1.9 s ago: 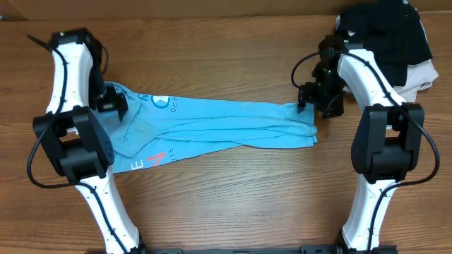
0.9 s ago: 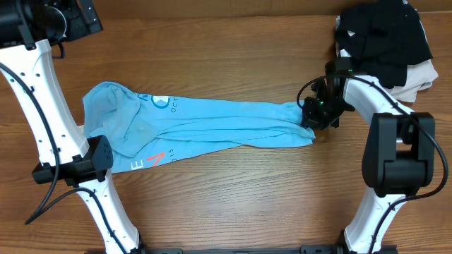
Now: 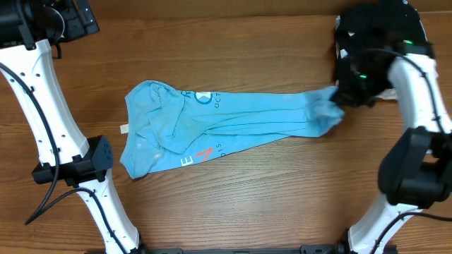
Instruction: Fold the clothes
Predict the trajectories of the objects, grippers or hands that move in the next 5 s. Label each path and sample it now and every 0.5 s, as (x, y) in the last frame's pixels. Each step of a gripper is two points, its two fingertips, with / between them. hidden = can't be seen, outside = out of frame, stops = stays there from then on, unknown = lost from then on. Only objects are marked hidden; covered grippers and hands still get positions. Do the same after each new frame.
light blue printed T-shirt: (215, 126) (200, 127) (197, 128) (197, 128) (197, 128) (197, 128) (197, 128) (197, 128) (198, 128) (201, 130) (203, 131)
robot's left gripper: (49, 37)/(89, 22) (49, 37)/(89, 22) (49, 37)/(89, 22) (82, 63)/(118, 52) (116, 114)/(146, 111) (124, 131)/(152, 130) (126, 132)/(144, 132) (128, 131)/(150, 130) (146, 127)/(167, 129) (163, 127)/(163, 127) (158, 129)/(159, 129)
robot's right gripper: (325, 101)/(326, 101) (248, 106)/(248, 106) (220, 113)/(228, 113) (231, 95)/(256, 96) (256, 92)/(282, 94) (256, 93)/(285, 94) (256, 90)/(284, 91) (256, 90)/(284, 91) (256, 89)/(284, 90) (264, 88)/(273, 88) (260, 117)/(260, 117)

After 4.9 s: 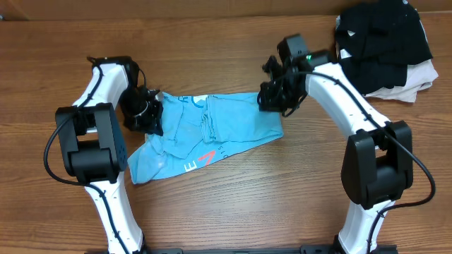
light blue printed T-shirt: (203, 132) (200, 126) (213, 123) (225, 121) (230, 120) (231, 120) stops
robot's left gripper: (160, 133)/(160, 133) (151, 113)/(151, 113) (188, 108)/(188, 108) (220, 102)/(220, 102) (235, 95)/(240, 96) (232, 94)/(261, 101) (169, 54)/(201, 51) (148, 55)/(179, 49) (142, 59)/(174, 53) (141, 59)/(173, 54) (135, 59)/(169, 55)
robot's right gripper: (261, 111)/(261, 111) (260, 128)/(260, 128) (259, 126)/(259, 126) (259, 126)/(259, 126) (259, 127)/(259, 127) (261, 126)/(261, 126) (247, 106)/(265, 105) (196, 130)/(219, 110) (197, 123)/(211, 109) (216, 124)/(218, 122) (263, 112)/(268, 111)

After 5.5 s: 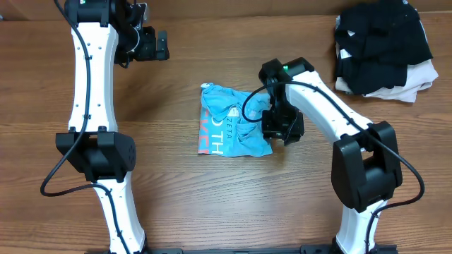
light blue printed T-shirt: (234, 122) (234, 122) (234, 122) (234, 121) (234, 120) (235, 119) (235, 117) (235, 117) (227, 115) (245, 65) (287, 32)
robot's left gripper: (133, 59)/(167, 55) (131, 57)/(166, 53) (127, 55)/(162, 52) (114, 58)/(150, 55) stops
robot's right gripper: (269, 144)/(285, 144) (245, 100)/(267, 97) (203, 124)/(219, 110) (205, 112)/(212, 106) (239, 92)/(239, 92) (269, 78)/(291, 78) (239, 111)/(266, 111) (248, 120)/(275, 122) (242, 125)/(243, 125) (255, 56)/(257, 56) outside

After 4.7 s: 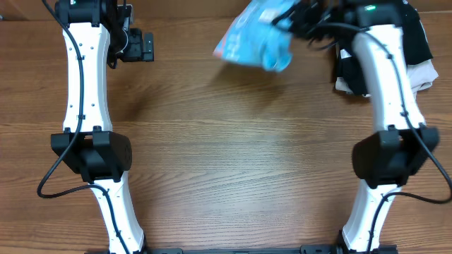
light blue printed T-shirt: (260, 32) (306, 32) (352, 31) (388, 30) (389, 32) (389, 33) (388, 36) stops
robot's right gripper: (282, 20)/(283, 20) outside outside (390, 47)/(403, 64) (414, 16)/(437, 34) (396, 8)/(427, 22) (381, 31)/(410, 44) outside outside outside (395, 9)/(448, 17)

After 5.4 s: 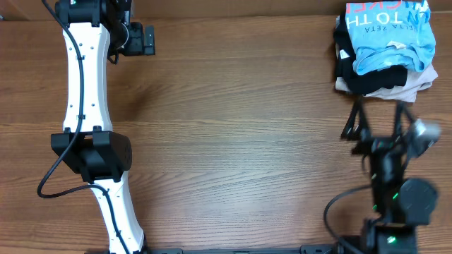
robot's left gripper: (117, 53)/(152, 49) (117, 53)/(152, 49) (117, 53)/(152, 49) (117, 53)/(152, 49) (117, 53)/(152, 49) (119, 61)/(158, 60) (107, 71)/(150, 74) (101, 98)/(147, 101) (106, 138)/(149, 139) (116, 148)/(155, 149) (116, 148)/(155, 149)
robot's right gripper: (352, 103)/(392, 104) (333, 133)/(369, 133) (328, 141)/(363, 142) stops

